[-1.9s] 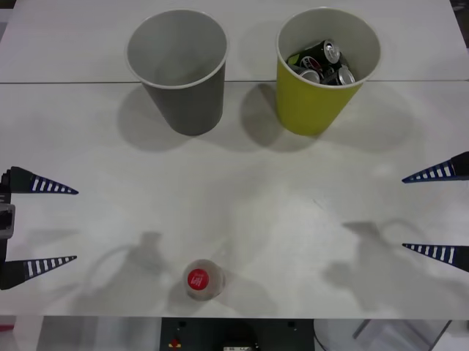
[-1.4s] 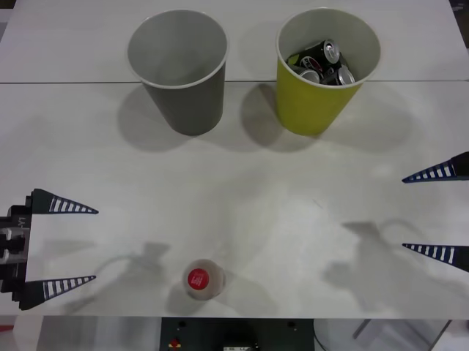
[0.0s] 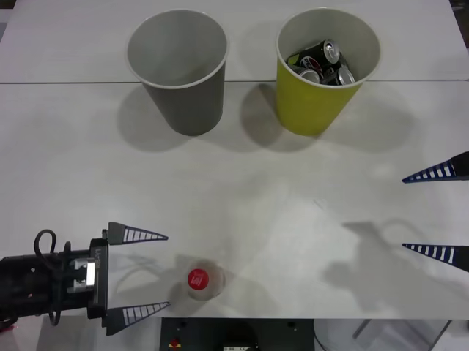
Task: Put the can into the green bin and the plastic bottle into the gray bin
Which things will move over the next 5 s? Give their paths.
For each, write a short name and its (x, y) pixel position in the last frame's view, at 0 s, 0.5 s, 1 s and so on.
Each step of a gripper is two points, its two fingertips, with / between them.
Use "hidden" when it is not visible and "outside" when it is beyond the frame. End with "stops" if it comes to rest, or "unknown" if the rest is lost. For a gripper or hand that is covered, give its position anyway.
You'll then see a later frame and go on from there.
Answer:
clear plastic bottle with red cap: (204, 279) (204, 279) (204, 279) (204, 279) (205, 279) (217, 275) (215, 271) (196, 245) (169, 228) (130, 201) (87, 167)
robot's left gripper: (172, 302)/(168, 242) (199, 302)/(192, 243) (217, 303)/(208, 245) (230, 304)/(221, 246) (241, 301)/(232, 243) (241, 280)/(238, 263) (235, 272)/(233, 258) (216, 247)/(214, 234) (186, 230)/(183, 219) (147, 209)/(143, 198) (110, 169)/(105, 158)

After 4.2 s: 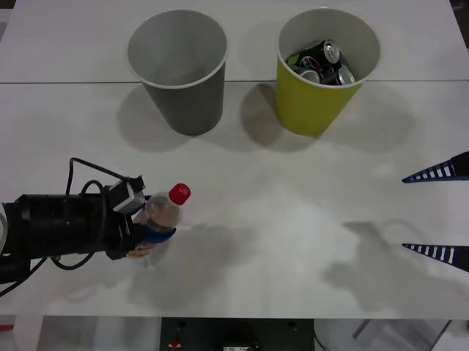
clear plastic bottle with red cap: (156, 222) (113, 188) (82, 144) (82, 86) (115, 38) (160, 14) (183, 24) (190, 56) (176, 68) (188, 66) (187, 69)
robot's left gripper: (172, 223)/(168, 212) (132, 196)/(128, 186) (99, 147)/(95, 137) (102, 92)/(98, 81) (139, 32)/(134, 22) (180, 8)/outside (208, 9)/(201, 0) (215, 23)/outside (203, 26)/outside (161, 42)/(137, 10) (123, 71)/(105, 33)

